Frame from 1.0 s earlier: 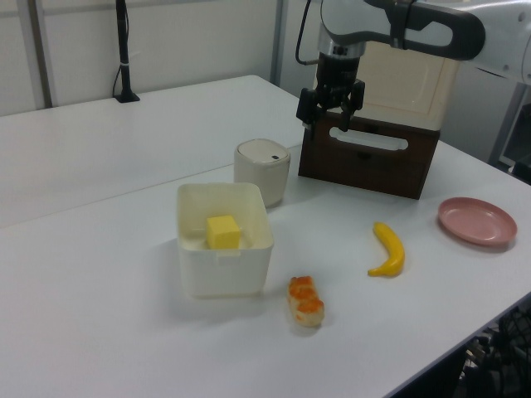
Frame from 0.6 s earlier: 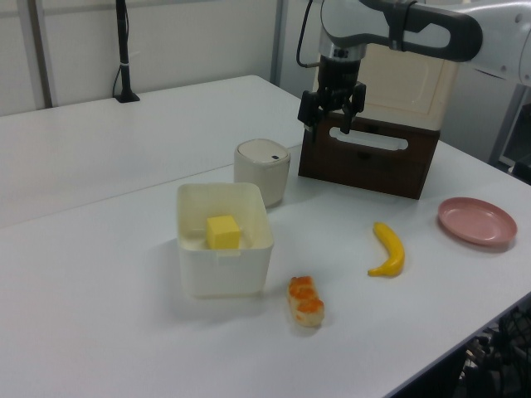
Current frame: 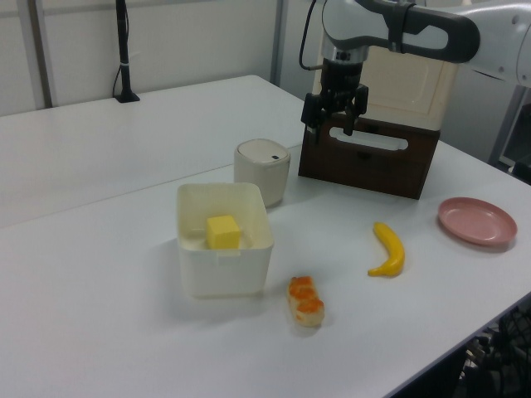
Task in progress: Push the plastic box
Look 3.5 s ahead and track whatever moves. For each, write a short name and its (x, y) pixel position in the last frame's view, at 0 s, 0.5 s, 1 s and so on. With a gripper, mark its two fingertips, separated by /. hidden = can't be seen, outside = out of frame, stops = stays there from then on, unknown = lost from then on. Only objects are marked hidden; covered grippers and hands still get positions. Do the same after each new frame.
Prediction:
translucent white plastic box: (224, 240) (224, 240) (224, 240) (224, 240) (224, 240) (224, 240) (209, 239) (192, 238)
yellow cube: (223, 233) (223, 233) (223, 233) (223, 233) (223, 233) (223, 233) (214, 234) (200, 234)
gripper: (347, 135)/(315, 143) (349, 134)/(320, 143) (343, 141)/(322, 154) (337, 148)/(332, 165) (304, 179)/(307, 200) (278, 207)/(283, 229) (260, 215)/(262, 240) (240, 210)/(240, 237)

